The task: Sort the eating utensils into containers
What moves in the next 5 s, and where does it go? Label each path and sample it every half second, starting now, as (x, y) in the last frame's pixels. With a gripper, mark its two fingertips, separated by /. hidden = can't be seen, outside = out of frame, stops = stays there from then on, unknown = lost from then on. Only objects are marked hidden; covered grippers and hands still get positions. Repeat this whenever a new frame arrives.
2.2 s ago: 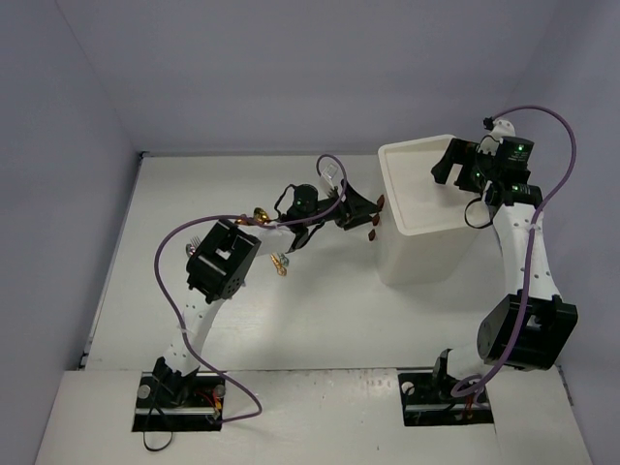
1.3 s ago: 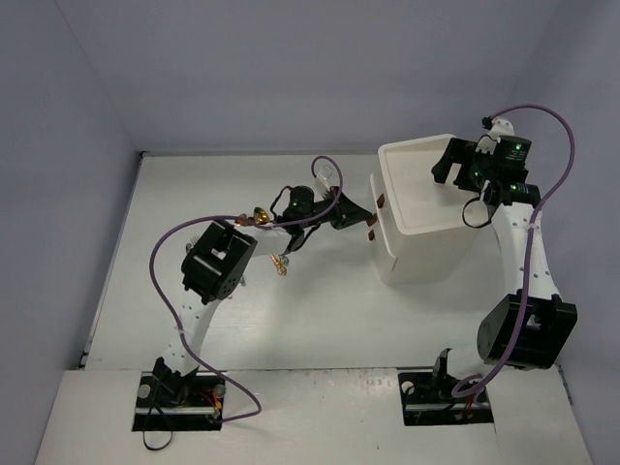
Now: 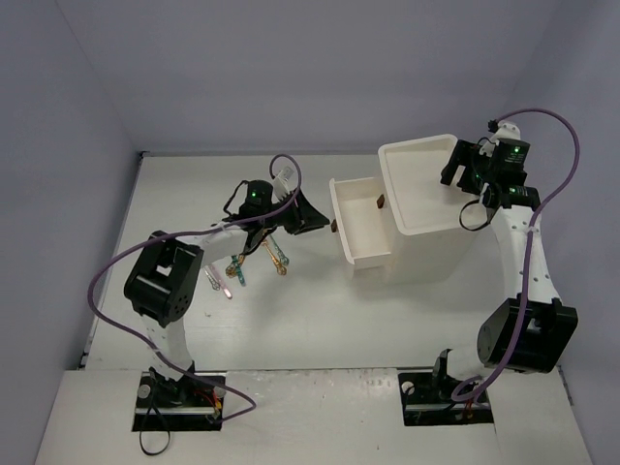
silver spoon: (202, 266) (202, 266) (202, 266) (202, 266) (201, 267) (196, 271) (248, 260) (320, 243) (360, 232) (354, 232) (354, 232)
robot's left gripper: (325, 224)/(328, 222) (281, 210)/(302, 207) (209, 262)/(230, 255) (197, 268)/(207, 262) (195, 268)/(202, 264) (197, 269)/(197, 269) (243, 194)/(243, 194) (353, 199)/(353, 199) (342, 207)/(354, 205) (240, 216)/(251, 216) (217, 238)/(223, 239)
robot's right gripper: (443, 173)/(471, 181) (449, 165)/(485, 173) (451, 152)/(494, 157) (435, 182)/(477, 184) (423, 191)/(463, 192) (421, 195)/(461, 196) (421, 195)/(461, 196) (424, 198)/(464, 200) (425, 200)/(465, 201) (423, 202)/(463, 202) (418, 206)/(458, 205)

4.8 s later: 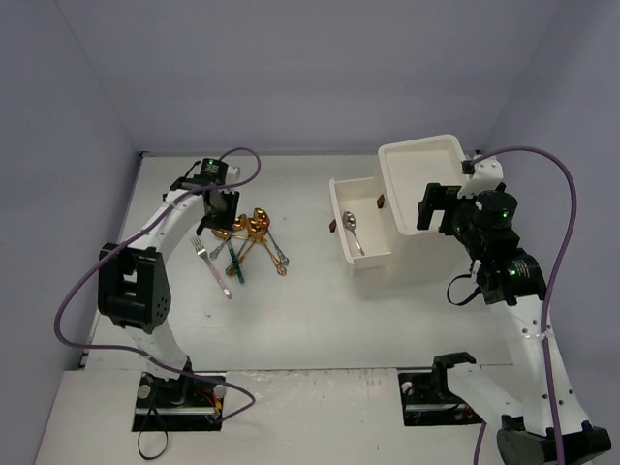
small gold spoon with silver handle: (229, 235) (229, 235) (229, 235) (229, 233) (247, 225) (322, 209) (368, 208) (381, 227) stops
robot's left gripper: (222, 229)/(230, 230) (217, 246)/(223, 247) (220, 249)/(226, 250) (225, 249)/(226, 249) (230, 232)/(232, 232) (309, 215)/(310, 215) (362, 224)/(369, 223) (315, 217)/(331, 212) (227, 237)/(241, 229) (240, 241)/(246, 235) (239, 241)/(243, 235)
robot's right gripper: (420, 203)/(460, 203) (418, 206)/(458, 206) (418, 207)/(457, 206) (416, 208)/(455, 207) (416, 208)/(454, 207) (416, 208)/(455, 207) (418, 208)/(457, 207) (418, 209)/(457, 207) (415, 209)/(453, 208) (414, 213)/(453, 212) (416, 217)/(455, 215)

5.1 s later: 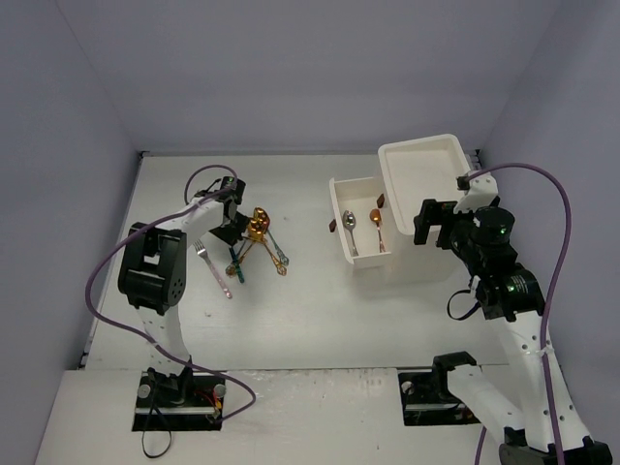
medium gold spoon: (238, 237) (238, 237) (245, 235) (305, 211) (354, 212) (355, 228) stops
robot's left gripper: (237, 240)/(242, 233) (238, 239)/(240, 236) (237, 240)/(237, 240) (272, 199)/(272, 199) (358, 199)/(360, 199) (330, 209)/(345, 206) (263, 249)/(276, 245) (259, 250)/(266, 247) (260, 248)/(265, 245) (259, 247)/(265, 244) (259, 248)/(259, 248)

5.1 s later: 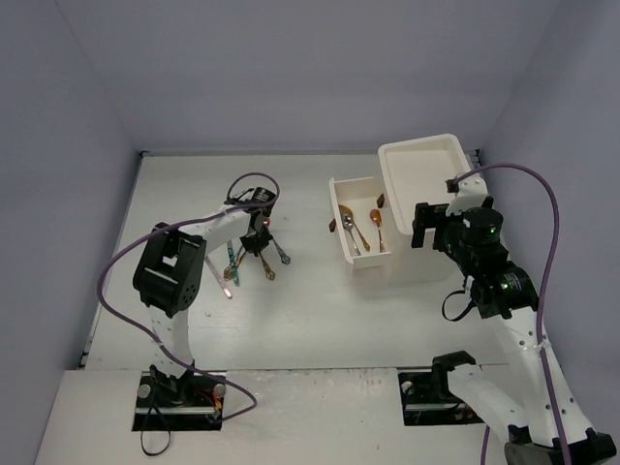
large ornate gold spoon: (259, 250) (298, 216) (343, 208) (364, 223) stops
gold spoon with teal-silver handle: (272, 236) (272, 236) (272, 236) (272, 236) (272, 236) (272, 236) (287, 221) (315, 192) (366, 225) stops
robot's left gripper: (257, 250)/(257, 250) (280, 208)/(280, 208) (363, 203)/(367, 202) (322, 203)/(335, 199) (268, 245)/(280, 241) (268, 241)/(279, 236) (281, 234)/(281, 234) (314, 195)/(314, 195) (360, 200)/(363, 199) (348, 202)/(360, 202) (296, 204)/(308, 209)
robot's right gripper: (414, 222)/(453, 218) (414, 222)/(453, 219) (414, 222)/(453, 219) (414, 222)/(453, 219) (414, 222)/(453, 219) (415, 223)/(454, 220) (415, 223)/(454, 220) (413, 223)/(452, 219) (417, 209)/(457, 207) (438, 165)/(478, 168) (453, 164)/(485, 172)

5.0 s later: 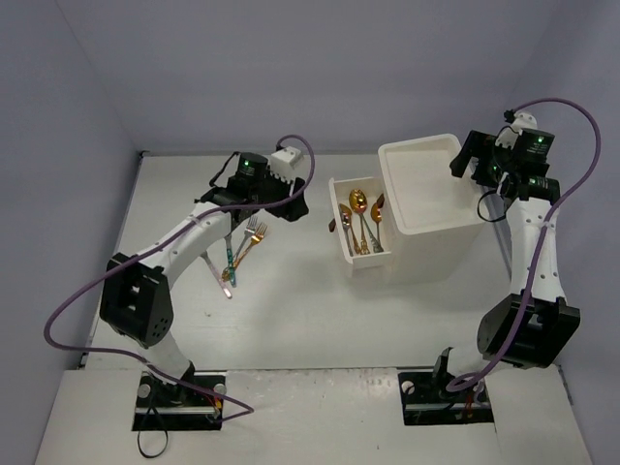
white drawer with brown handle: (365, 222) (365, 222) (368, 222) (374, 220) (374, 218) (372, 217) (361, 217) (358, 218) stops
white drawer cabinet: (428, 208) (428, 208) (430, 208) (431, 204) (431, 202) (431, 202) (422, 204) (419, 204) stops
silver spoon: (348, 233) (348, 233) (350, 234) (359, 230) (361, 226) (359, 225) (349, 226) (346, 227) (344, 226) stops
small gold spoon with silver handle: (377, 227) (377, 227) (380, 227) (385, 223) (386, 221) (385, 220) (374, 221) (372, 222) (370, 222) stops
medium gold spoon: (351, 228) (351, 228) (354, 229) (360, 226) (361, 223) (359, 222) (350, 222) (348, 222) (345, 222) (339, 220) (341, 218)
gold spoon with teal-silver handle: (366, 224) (366, 224) (369, 224) (375, 221) (376, 218) (374, 217) (365, 216) (362, 216) (359, 217) (351, 218) (354, 215)
robot's left gripper: (297, 205)/(308, 212) (313, 218)/(321, 232) (331, 214)/(340, 237) (341, 215)/(349, 238) (344, 212)/(352, 235) (335, 206)/(349, 225) (339, 174)/(367, 178) (316, 214)/(348, 213) (326, 228)/(338, 228) (328, 227)/(332, 227) (330, 225)/(334, 225)
robot's right gripper: (451, 165)/(483, 172) (441, 168)/(467, 173) (440, 171)/(464, 175) (457, 167)/(464, 168) (460, 168)/(464, 168) (461, 170)/(464, 170) (449, 174)/(453, 174) stops

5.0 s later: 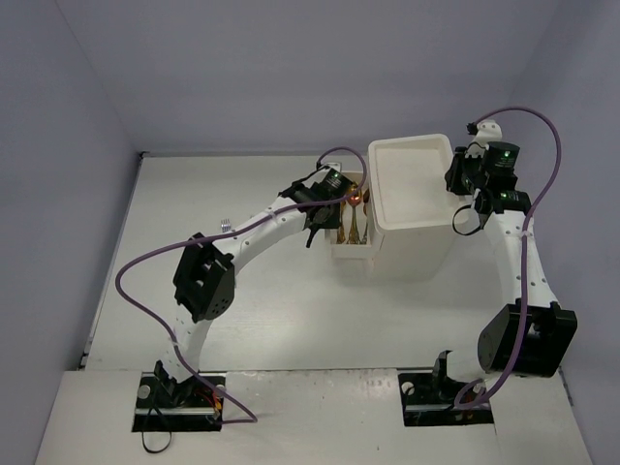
white drawer with brown handle: (355, 216) (356, 216) (356, 217) (356, 219) (360, 219) (367, 219) (372, 219) (368, 219) (371, 219) (381, 217) (390, 215)
silver spoon: (340, 224) (341, 223) (342, 225) (341, 226) (345, 227) (352, 228) (358, 229) (356, 229) (359, 228) (365, 227) hidden
medium gold spoon: (341, 218) (342, 218) (342, 220) (341, 222) (344, 223) (351, 224) (359, 224) (359, 223) (362, 223) (366, 222) hidden
large ornate gold spoon: (353, 213) (354, 213) (354, 215) (354, 217) (357, 217) (363, 217) (367, 218) (367, 218) (368, 218) (371, 217) hidden
gold spoon with teal-silver handle: (354, 215) (355, 216) (355, 218) (355, 219) (358, 220) (364, 220) (368, 220) (369, 220) (369, 220) hidden hidden
robot's left gripper: (330, 225)/(334, 225) (332, 225)/(335, 225) (331, 230)/(334, 229) (331, 230)/(334, 230) (335, 231)/(338, 231) (346, 231)/(349, 231) (351, 232)/(366, 231) (323, 206)/(341, 209) (327, 212)/(337, 225) (356, 207)/(362, 220) (359, 208)/(367, 220)

